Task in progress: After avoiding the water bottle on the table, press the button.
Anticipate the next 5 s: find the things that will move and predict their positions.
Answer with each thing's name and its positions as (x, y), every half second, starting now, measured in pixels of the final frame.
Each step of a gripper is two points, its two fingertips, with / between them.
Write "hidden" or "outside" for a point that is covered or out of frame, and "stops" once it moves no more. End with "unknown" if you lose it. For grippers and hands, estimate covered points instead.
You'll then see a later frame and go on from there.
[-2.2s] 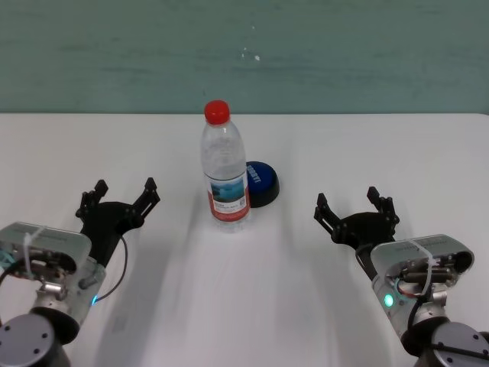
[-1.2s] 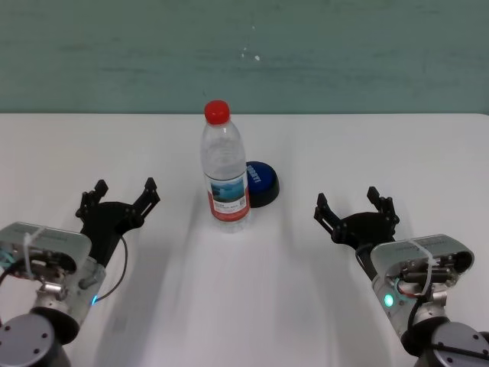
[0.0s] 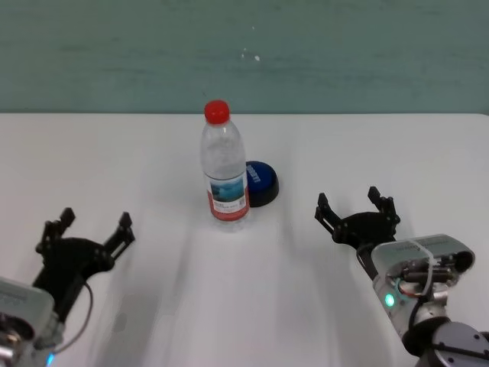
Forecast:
robot's left gripper: (61, 197)/(117, 211) (96, 202)/(148, 223) (132, 197)/(179, 223) (156, 197)/(202, 229) (156, 205)/(203, 241) (145, 209)/(193, 246) (129, 212)/(178, 247) (93, 212)/(143, 243) (68, 200)/(116, 230) (78, 180)/(124, 211) (109, 170)/(150, 201)

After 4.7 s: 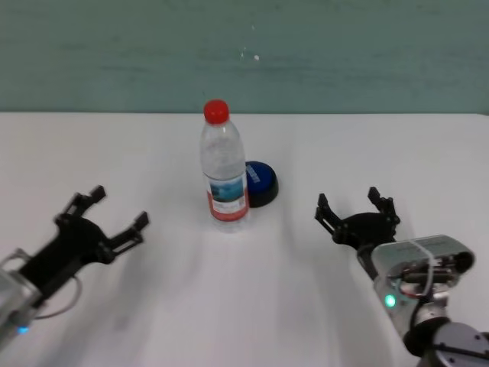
robot's left gripper: (91, 175)/(134, 206) (117, 167)/(157, 198) (120, 165)/(160, 196) (102, 162)/(142, 195) (99, 144)/(138, 179) (114, 127)/(150, 162) (123, 116)/(158, 150) (135, 110)/(167, 143) (157, 103)/(186, 136) (169, 100)/(197, 134) (163, 98)/(192, 131)

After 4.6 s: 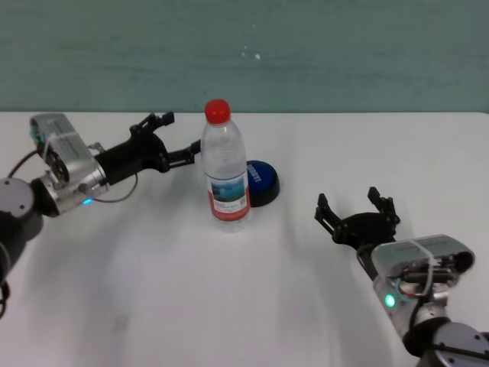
robot's left gripper: (170, 100)/(198, 134) (160, 97)/(189, 130) (128, 95)/(165, 124) (103, 105)/(147, 132) (100, 127)/(147, 152) (109, 157)/(158, 180) (126, 182)/(175, 206) (144, 194)/(192, 221) (140, 196)/(191, 223) (119, 203)/(172, 227) (103, 200)/(157, 220)

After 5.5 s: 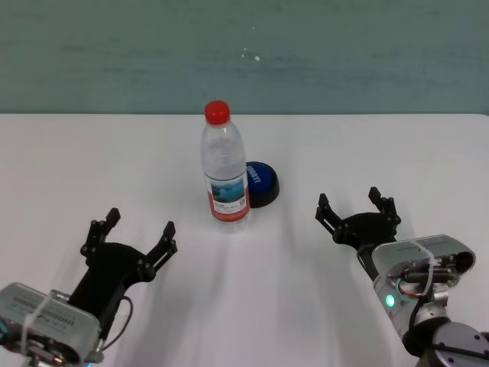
robot's right gripper: (321, 192)/(368, 186) (331, 193)/(378, 184) (343, 194)/(390, 181) (337, 202)/(384, 183) (315, 223)/(360, 199) (302, 233)/(344, 207) (307, 233)/(349, 209) (324, 223)/(367, 199) (335, 210)/(379, 186) (338, 209)/(381, 186) (341, 202)/(384, 178)

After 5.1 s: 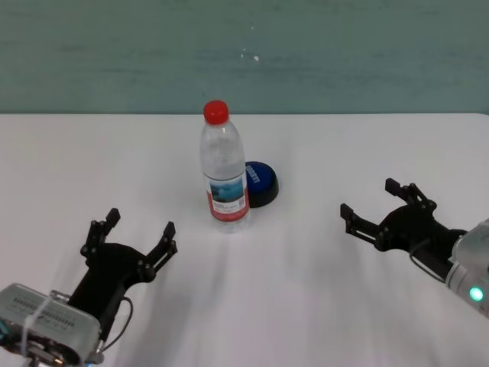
robot's right gripper: (343, 198)/(385, 174) (350, 162)/(392, 137) (336, 133)/(375, 109) (316, 126)/(352, 102) (299, 133)/(332, 110) (285, 135)/(317, 113) (275, 134)/(307, 113) (266, 136)/(297, 115) (255, 139)/(285, 118) (248, 143)/(278, 123) (244, 151)/(273, 130)

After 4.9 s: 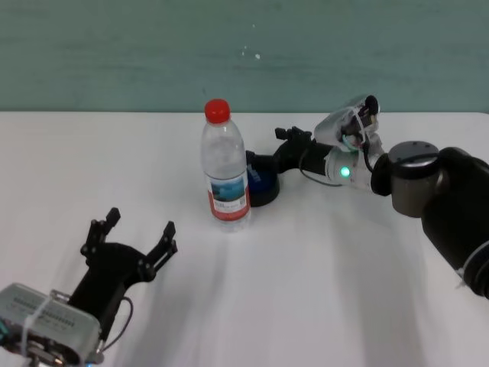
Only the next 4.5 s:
robot's right gripper: (245, 149)/(274, 129) (243, 157)/(271, 137) (242, 164)/(271, 144) (242, 151)/(271, 130) (245, 131)/(276, 107) (267, 123)/(300, 98) (297, 125)/(332, 100) (317, 144)/(354, 119) (336, 158)/(376, 136) (338, 167)/(378, 149)

